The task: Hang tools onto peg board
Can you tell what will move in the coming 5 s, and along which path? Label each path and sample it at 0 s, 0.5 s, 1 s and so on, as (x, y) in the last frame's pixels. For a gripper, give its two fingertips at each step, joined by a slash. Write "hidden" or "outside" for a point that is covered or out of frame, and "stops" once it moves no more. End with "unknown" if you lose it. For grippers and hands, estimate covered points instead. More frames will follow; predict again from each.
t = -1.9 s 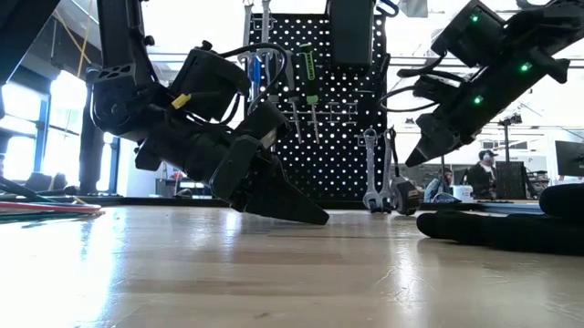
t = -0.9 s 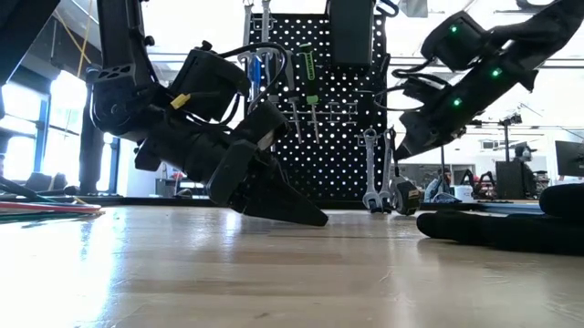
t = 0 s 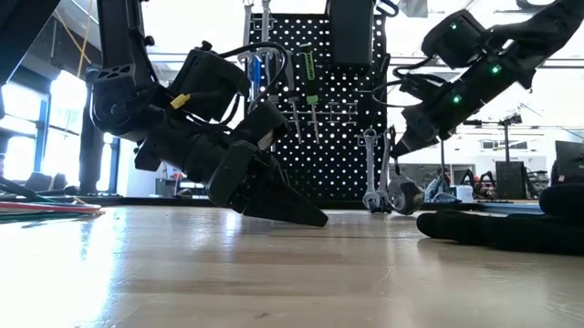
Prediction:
black and silver tape measure: (405, 196) (388, 161) (368, 111) (308, 52) (274, 50) (269, 55) (271, 49) stops
robot's right gripper: (391, 156)/(391, 156) (396, 134)/(396, 134) (369, 77)/(369, 77) (308, 14)/(308, 14) (272, 7)/(272, 7) (272, 21)/(272, 21) (272, 17)/(272, 17) stops

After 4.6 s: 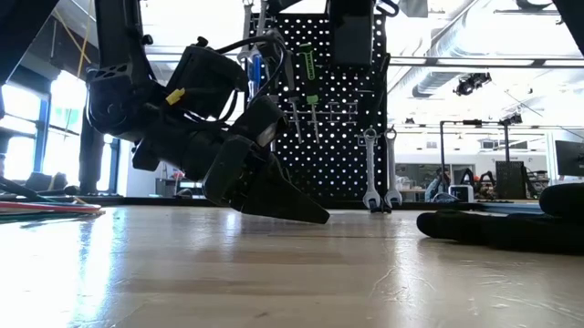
black and silver tape measure: (271, 47) (268, 49) (264, 50) (267, 44) (269, 46) (269, 42) (266, 32) hidden hidden hidden hidden
robot's left gripper: (326, 218)/(325, 220) (326, 218)/(325, 220) (324, 221)/(323, 223) (324, 222)/(323, 224) (324, 222)/(323, 224) (326, 217)/(326, 218) (338, 87)/(336, 79) (293, 32)/(285, 17) outside outside outside
robot's right gripper: (270, 14)/(270, 14) (267, 15)/(267, 15) (267, 20)/(267, 20) (269, 11)/(269, 11) (270, 14)/(270, 14) (271, 11)/(271, 11) outside outside outside outside outside

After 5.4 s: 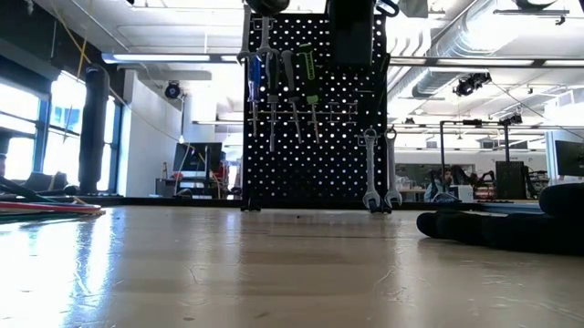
black and silver tape measure: (266, 1) (265, 6) (243, 27) (214, 20) (222, 28) (220, 32) (221, 34) (222, 37) (223, 45) (225, 53) (229, 59)
robot's left gripper: outside outside outside outside outside (231, 0)/(231, 0) (232, 5)/(232, 5) (234, 10)/(234, 10) (234, 13)/(234, 13) (237, 23)/(237, 23) (241, 34)/(242, 35)

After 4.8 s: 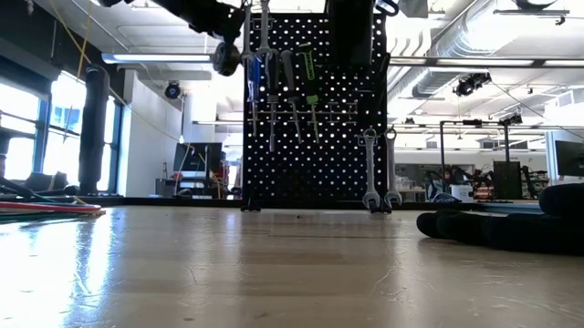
black and silver tape measure: (226, 58) (233, 59) (236, 58) (239, 58) stops
robot's left gripper: (239, 33)/(239, 33) (241, 32)/(244, 34) (243, 25)/(252, 28) (243, 20)/(255, 23) (230, 6)/(242, 8) outside (175, 7)/outside (172, 33)/(168, 24) (176, 77)/(171, 69) (177, 101)/(171, 94) (175, 105)/(169, 96)
robot's right gripper: outside outside outside outside outside outside outside outside/(447, 1) (445, 66)/(436, 74) (437, 101)/(434, 107) (441, 121)/(438, 129)

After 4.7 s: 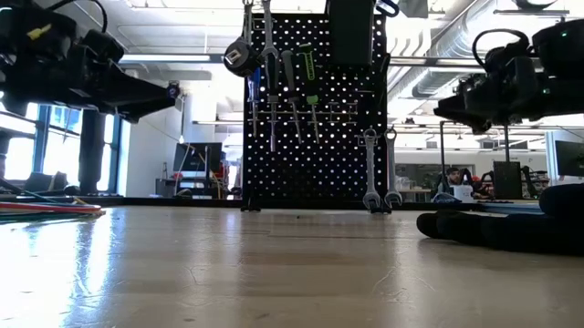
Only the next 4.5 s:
robot's right gripper: (438, 103)/(435, 110) (443, 126)/(440, 134) stops

